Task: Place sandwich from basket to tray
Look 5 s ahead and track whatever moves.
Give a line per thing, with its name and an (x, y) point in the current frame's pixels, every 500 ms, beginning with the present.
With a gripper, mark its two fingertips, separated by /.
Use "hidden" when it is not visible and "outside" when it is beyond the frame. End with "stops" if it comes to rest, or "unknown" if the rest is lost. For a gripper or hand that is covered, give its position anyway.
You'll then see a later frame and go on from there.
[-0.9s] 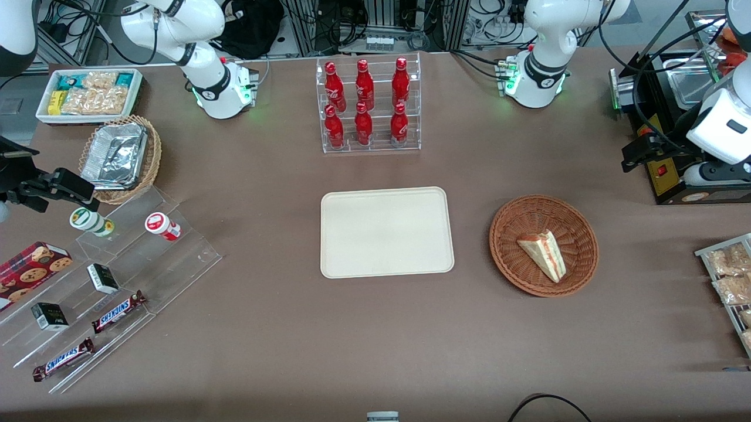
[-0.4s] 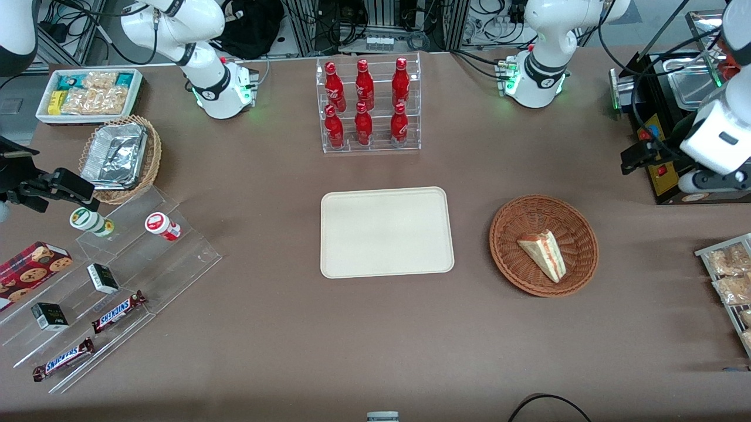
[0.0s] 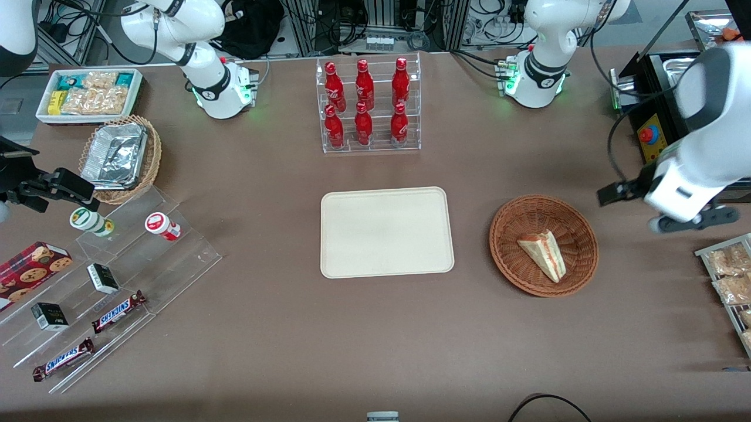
triangular sandwich: (544, 253) (544, 253) (544, 253) (539, 251) (534, 250) (502, 245) (428, 236) (390, 233) stops
gripper: (602, 202)/(644, 195) (553, 237)/(581, 218) (537, 242)/(562, 224) (533, 245)/(550, 232) (544, 244)/(549, 241) (495, 223)/(500, 221) (420, 209)/(424, 208) (388, 215)/(392, 215) (386, 216)/(390, 215) (375, 218)/(398, 214) (411, 218)/(446, 206)

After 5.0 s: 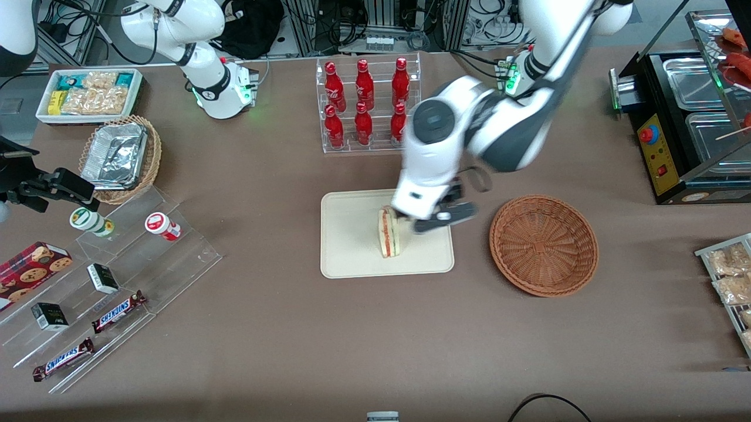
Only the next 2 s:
gripper: (407, 218)/(442, 206) (515, 202)/(556, 187) (604, 175)/(651, 168) (632, 158)/(681, 155) (637, 155)/(688, 152)

